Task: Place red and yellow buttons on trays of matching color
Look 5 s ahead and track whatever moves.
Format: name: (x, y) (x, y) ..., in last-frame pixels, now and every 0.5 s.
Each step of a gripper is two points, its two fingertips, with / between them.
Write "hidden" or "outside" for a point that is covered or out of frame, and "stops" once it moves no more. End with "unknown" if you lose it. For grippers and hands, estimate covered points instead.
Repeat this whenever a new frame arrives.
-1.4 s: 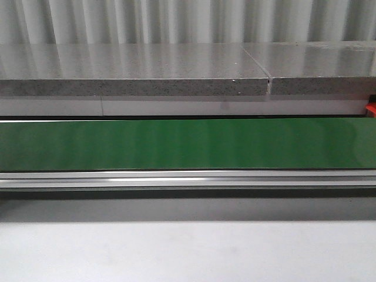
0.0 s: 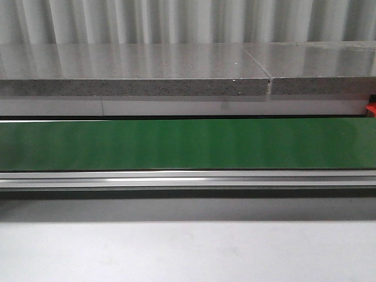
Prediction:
red push button: hidden hidden (1, 122) (14, 122) (28, 122) (47, 121) (66, 121) (83, 121) (103, 121) (123, 121) (143, 120)

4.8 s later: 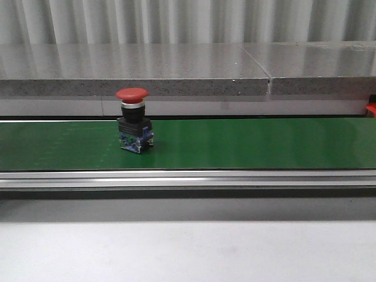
red push button: (135, 120) (154, 120) (172, 120) (190, 120) (209, 120) (227, 119) (247, 119) (268, 119) (286, 119) (305, 117) (316, 108)
yellow push button: hidden hidden hidden (5, 119) (19, 119) (33, 118) (50, 118) (70, 118) (88, 118) (107, 118) (125, 117)
robot's right gripper: outside outside outside outside outside outside outside outside (321, 90)/(360, 93) (292, 111)/(326, 113) (316, 85)/(334, 87)

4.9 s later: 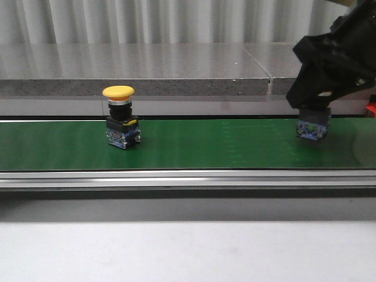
yellow push button: (122, 118) (139, 117) (157, 117) (174, 117) (191, 117) (210, 117) (230, 116) (247, 116) (269, 116) hidden hidden
robot's right gripper: (303, 104)/(321, 104) outside outside outside outside outside (344, 82)/outside (287, 113)/(323, 112) (261, 108)/(295, 106) (269, 107)/(287, 106) outside

